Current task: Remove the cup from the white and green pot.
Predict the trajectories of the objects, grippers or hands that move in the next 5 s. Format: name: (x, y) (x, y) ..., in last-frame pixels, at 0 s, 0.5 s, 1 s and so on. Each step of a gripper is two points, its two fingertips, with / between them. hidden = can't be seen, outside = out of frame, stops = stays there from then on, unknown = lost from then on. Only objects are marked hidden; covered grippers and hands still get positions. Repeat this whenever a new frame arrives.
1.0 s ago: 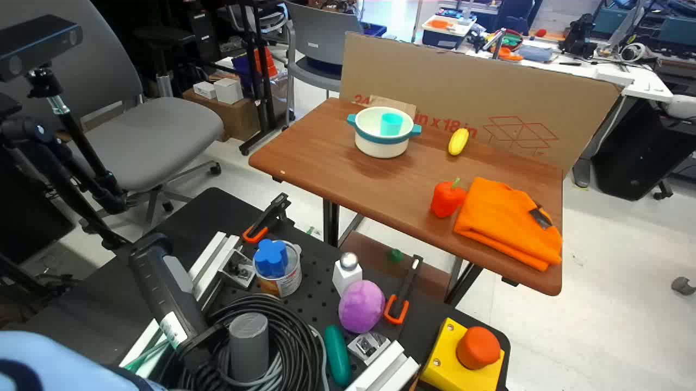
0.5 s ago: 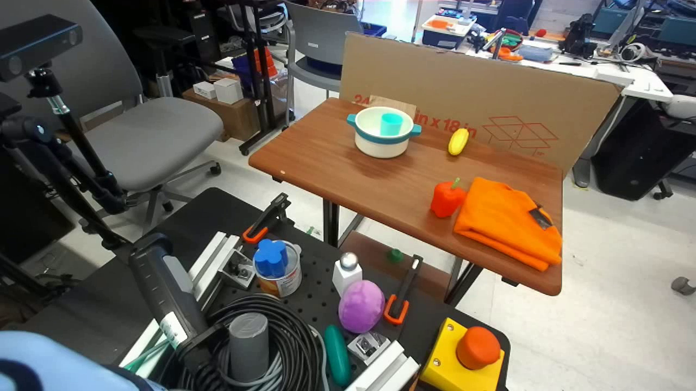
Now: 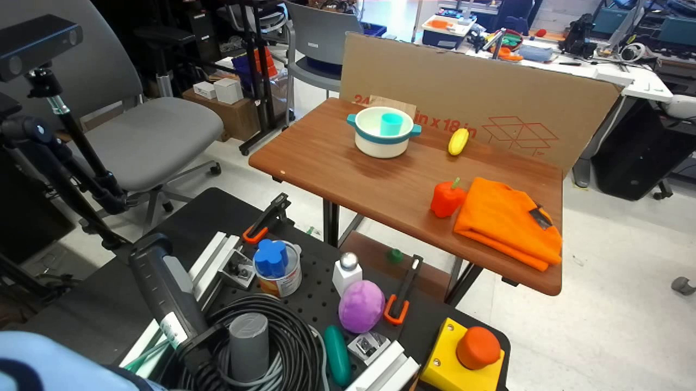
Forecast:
teal plastic cup: (390, 130) (390, 130) (390, 130) (390, 130) (390, 130) (390, 130) (390, 130) (390, 130) (390, 130) (387, 126) (388, 101)
gripper: outside outside (434, 48)/(379, 44) (417, 81)/(372, 76) (413, 96)/(371, 91) (405, 109)/(364, 104) (399, 117)/(358, 112) (394, 119)/(354, 114) (386, 120)/(362, 117) (380, 118)/(377, 117) (381, 90)/(380, 90)

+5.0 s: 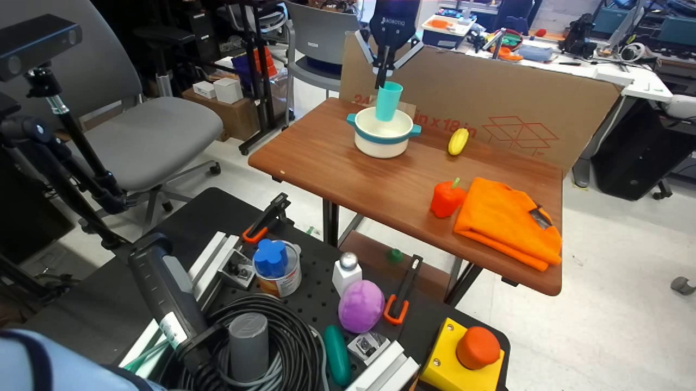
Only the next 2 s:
teal plastic cup: (388, 101) (397, 112) (386, 142) (388, 157) (393, 163)
gripper: (381, 90)/(380, 90) (391, 98)/(390, 98) (376, 132)/(375, 132) (381, 143)/(379, 143) (389, 152)/(385, 151)

